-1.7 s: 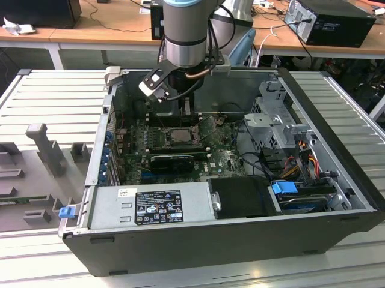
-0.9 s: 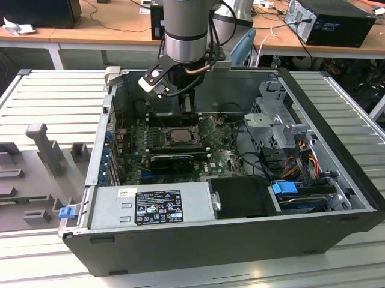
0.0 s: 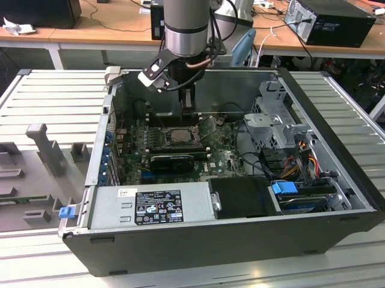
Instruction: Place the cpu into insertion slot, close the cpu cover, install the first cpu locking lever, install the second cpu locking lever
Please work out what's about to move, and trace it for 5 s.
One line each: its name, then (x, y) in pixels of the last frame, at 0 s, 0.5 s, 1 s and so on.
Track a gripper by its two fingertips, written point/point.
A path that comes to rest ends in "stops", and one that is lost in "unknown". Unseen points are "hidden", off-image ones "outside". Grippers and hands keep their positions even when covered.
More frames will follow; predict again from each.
gripper: (186, 121)/(186, 121) (186, 119)/(186, 119) (186, 118)/(186, 118) (190, 118)/(190, 117) (197, 117)/(197, 117) (201, 117)/(201, 117) (203, 117)/(203, 117) (209, 117)/(209, 117) (213, 119)/(213, 118) (224, 123)/(224, 123) (221, 126)/(221, 125)

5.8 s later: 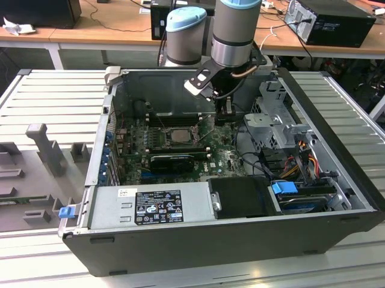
gripper: (219, 126)/(219, 125) (219, 126)/(219, 125) (218, 126)/(218, 125) (218, 126)/(218, 125) (217, 126)/(217, 125) (217, 126)/(217, 125) (215, 126)/(215, 126) (212, 126)/(212, 126) stops

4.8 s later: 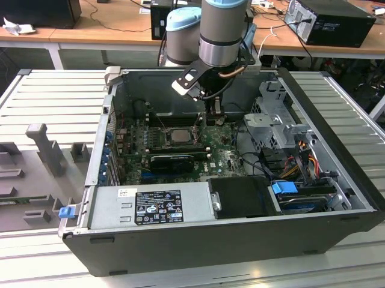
metal CPU socket cover: (200, 125) (199, 125) (198, 125) (196, 125) (192, 128) (187, 131) (183, 134) stops
gripper: (210, 126)/(210, 126) (209, 126)/(209, 126) (207, 126)/(207, 126) (204, 126)/(204, 126) (200, 126)/(200, 126) (198, 129)/(198, 129) (195, 132)/(194, 131) (187, 133)/(187, 133) (183, 133)/(183, 133) (181, 133)/(181, 132) (181, 128)/(181, 128)

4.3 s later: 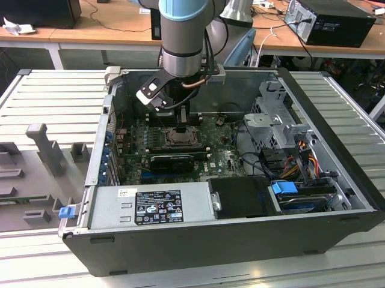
gripper: (182, 133)/(182, 133) (181, 130)/(181, 130) (181, 127)/(181, 126) (181, 124)/(181, 124) (181, 123)/(181, 123) (181, 122)/(181, 122) (181, 122)/(181, 122) (182, 121)/(182, 121) (182, 119)/(182, 119) (182, 117)/(182, 117) (182, 115)/(182, 115)

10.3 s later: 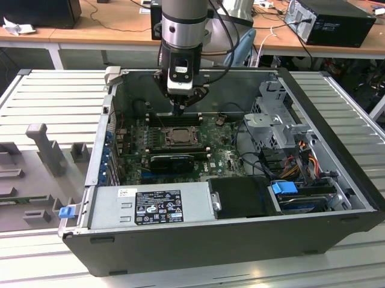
gripper: (178, 116)/(178, 116) (178, 116)/(178, 116) (178, 116)/(178, 116) (178, 116)/(177, 116) (178, 116)/(177, 116) (177, 116)/(177, 116) (177, 117)/(177, 117) (181, 117)/(181, 117) (181, 118)/(180, 118) (179, 118)/(179, 118) (171, 119)/(171, 119)

